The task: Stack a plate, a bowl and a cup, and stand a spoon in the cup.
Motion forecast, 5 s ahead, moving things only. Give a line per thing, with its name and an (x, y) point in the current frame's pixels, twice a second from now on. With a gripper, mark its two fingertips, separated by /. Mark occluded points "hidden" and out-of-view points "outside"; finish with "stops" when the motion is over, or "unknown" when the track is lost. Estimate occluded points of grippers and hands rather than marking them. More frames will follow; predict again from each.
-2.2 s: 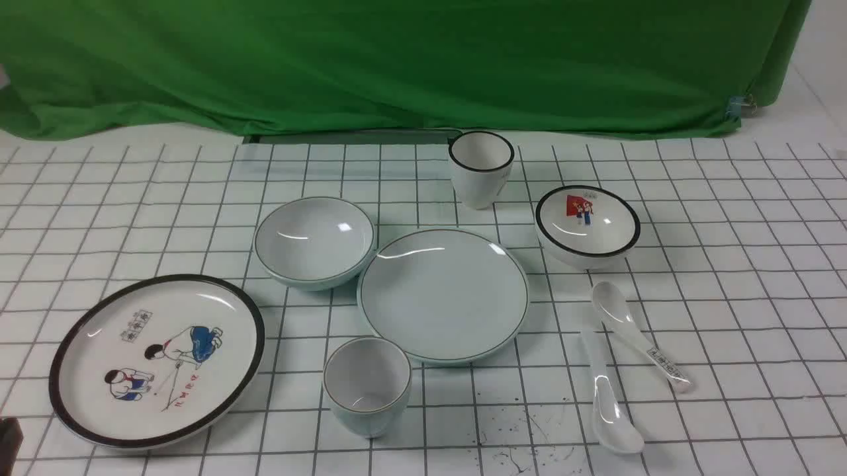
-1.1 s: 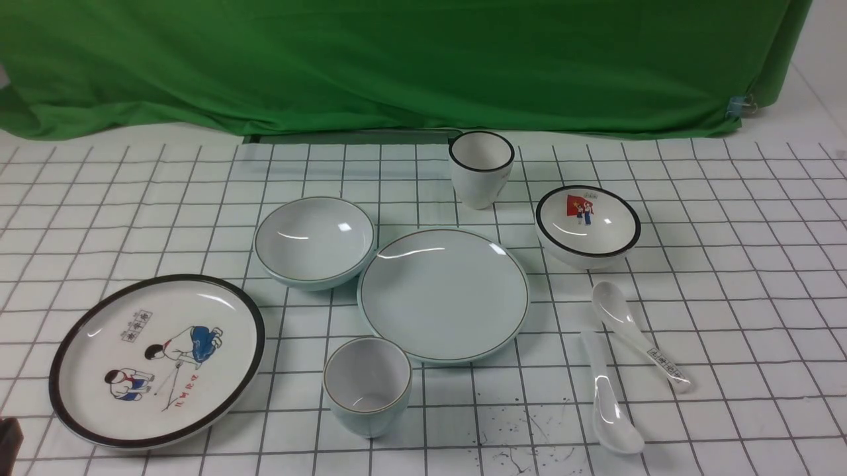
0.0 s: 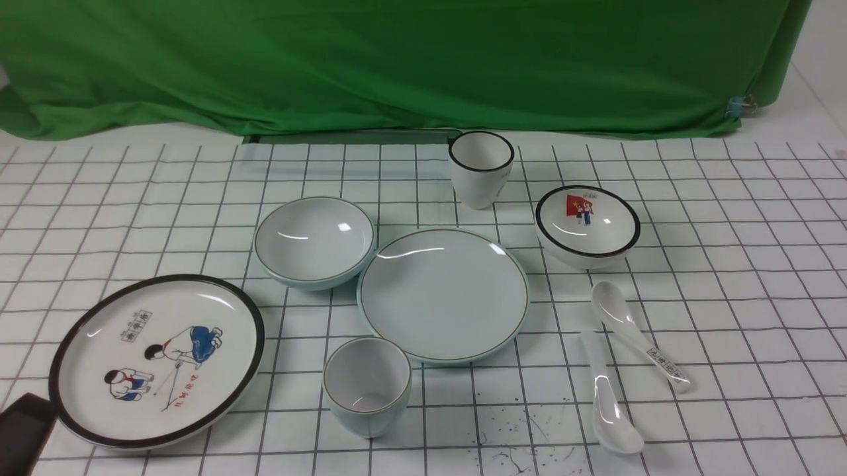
pale blue bowl: (315, 243) (315, 243) (315, 243) (314, 243) (313, 243) (329, 216) (371, 149) (462, 263) (456, 271) stops
robot's left gripper: (38, 410)/(39, 409) outside outside (143, 203)/(167, 208) (228, 202)/(273, 211) (267, 234)/(274, 235) (318, 137)/(321, 137) (416, 242)/(418, 242) (399, 247)/(411, 251) (348, 64)/(402, 83) (282, 322)/(331, 351)
robot's right gripper: outside outside outside (680, 359)/(680, 358) (650, 333)/(650, 332) (642, 318)/(643, 317) (674, 308)/(675, 307) (720, 279)/(721, 277) (724, 252)/(725, 250) stops

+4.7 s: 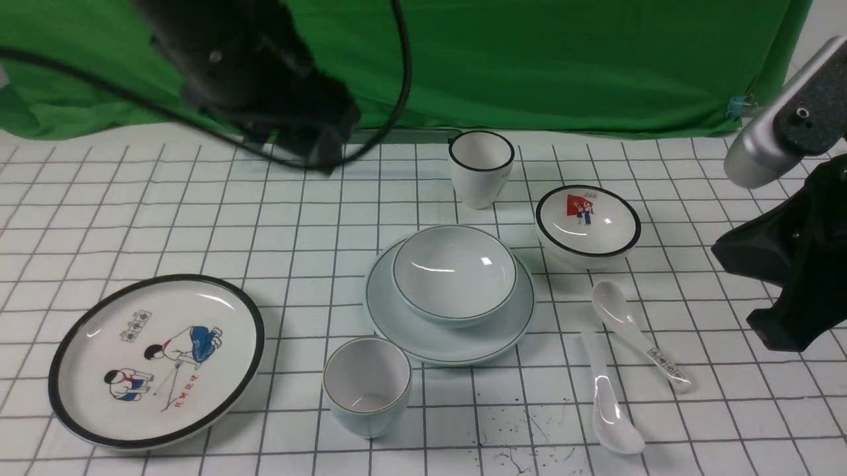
pale blue cup: (367, 386) (368, 374) (370, 361) (439, 271) (452, 247) stops
plain white ceramic spoon: (609, 401) (609, 401) (609, 401) (609, 401) (609, 401) (609, 401) (609, 401) (609, 401) (609, 401) (612, 400) (602, 248)
robot's left gripper: (275, 140)/(330, 168) (325, 335)/(372, 365) (340, 355)/(348, 361) (423, 191)/(427, 193) (425, 220)/(428, 222) (413, 215)/(442, 229) outside (202, 164)/(202, 164) (150, 298)/(151, 298) (146, 295)/(146, 296) (67, 297)/(67, 297)
robot's right gripper: (726, 251)/(727, 250) (730, 261)/(731, 260) (743, 290)/(744, 289) (746, 297)/(748, 296) (788, 354)/(791, 352) (771, 331)/(777, 324) (658, 350)/(701, 319) (578, 363)/(621, 344) (564, 367)/(597, 359) (572, 363)/(588, 359) (571, 210)/(588, 204)

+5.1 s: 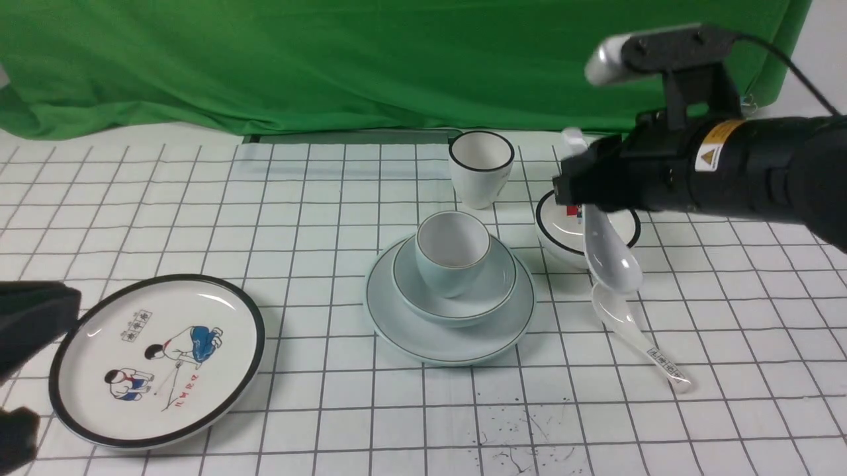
plain white ceramic spoon: (601, 225) (450, 136) (439, 185) (440, 215) (438, 235) stops
robot's left gripper: (65, 303)/(66, 304) (77, 339)/(78, 339) (76, 348)/(76, 349) stops
robot's right gripper: (568, 171)/(586, 166) (427, 89)/(445, 82) (413, 152)/(428, 144) (408, 165)/(429, 152) (471, 117)/(474, 115) (678, 134)/(679, 133) (830, 157)/(832, 156) outside outside outside outside

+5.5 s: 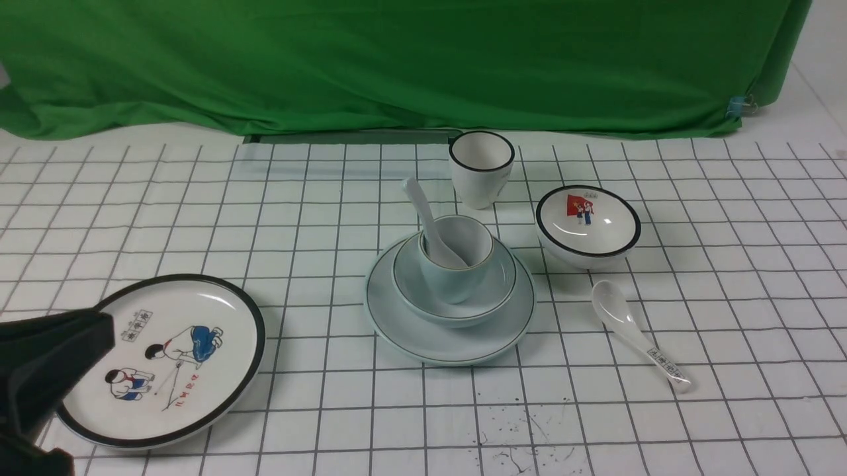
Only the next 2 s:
robot's left gripper: (97, 327)/(98, 328) outside (2, 434)/(3, 434) stops

